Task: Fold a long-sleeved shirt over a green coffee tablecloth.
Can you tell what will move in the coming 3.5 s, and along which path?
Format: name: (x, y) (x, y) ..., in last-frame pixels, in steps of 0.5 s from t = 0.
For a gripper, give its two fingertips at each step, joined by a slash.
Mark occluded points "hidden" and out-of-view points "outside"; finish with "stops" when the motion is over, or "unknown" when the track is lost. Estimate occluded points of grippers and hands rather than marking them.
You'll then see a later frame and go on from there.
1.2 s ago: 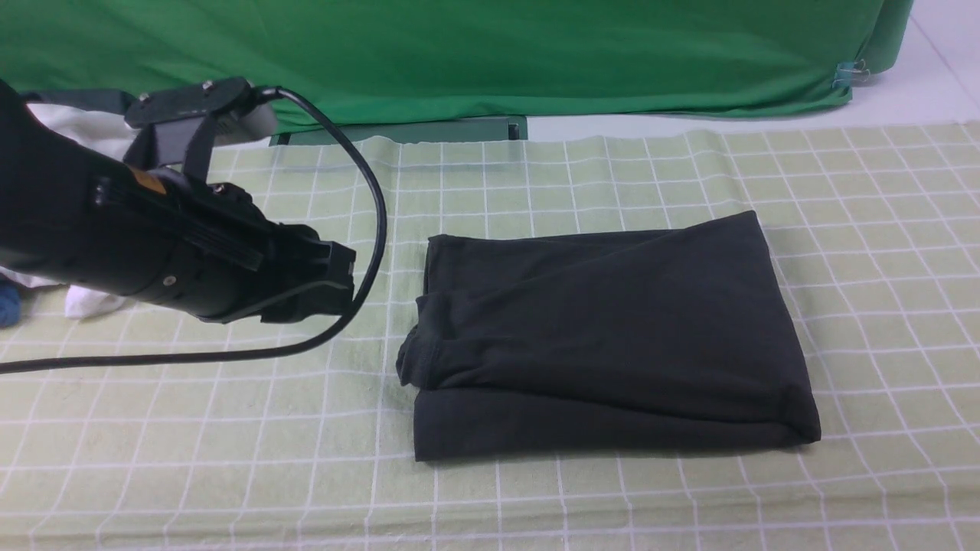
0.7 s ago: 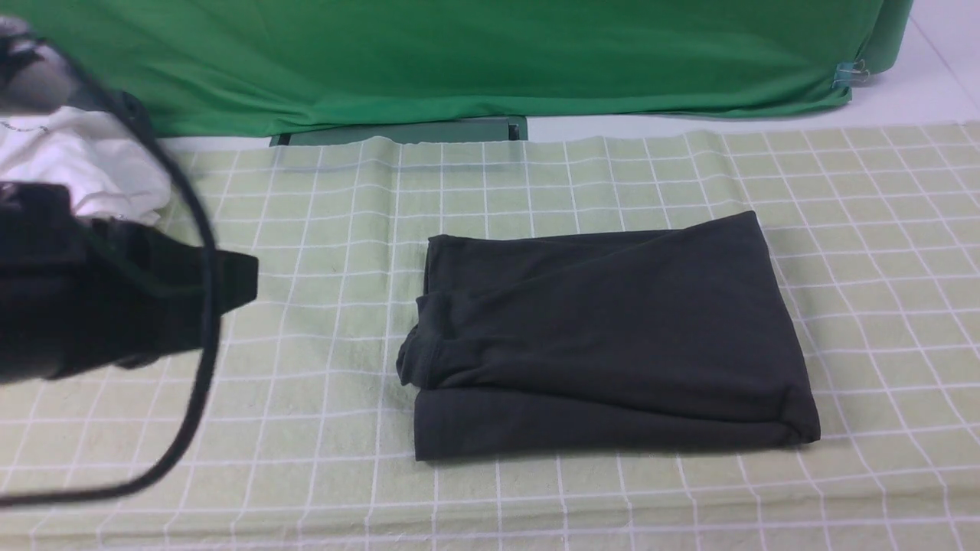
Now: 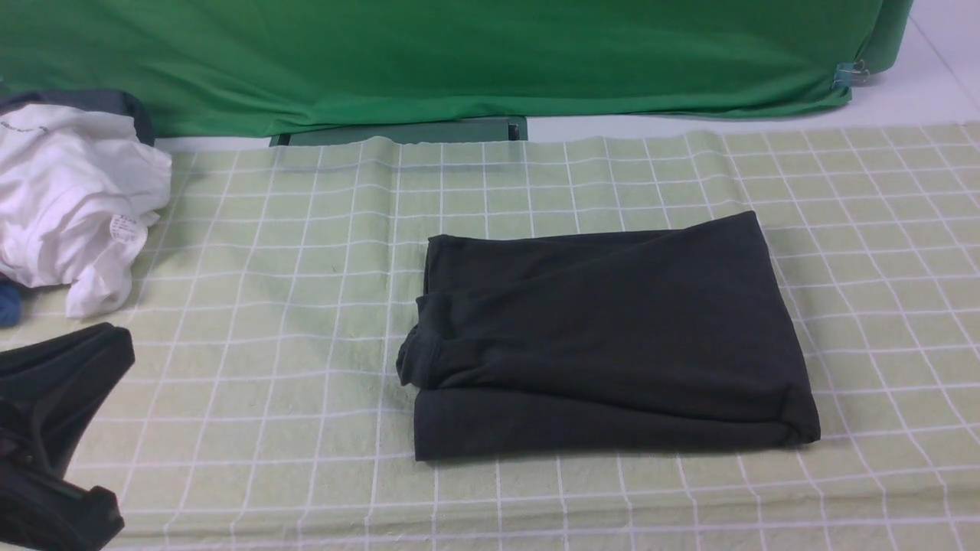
robot's left gripper: (117, 344)/(119, 345) (55, 383)/(58, 384) (56, 462)/(59, 462) (38, 464)/(40, 464) (59, 465)/(62, 465) stops

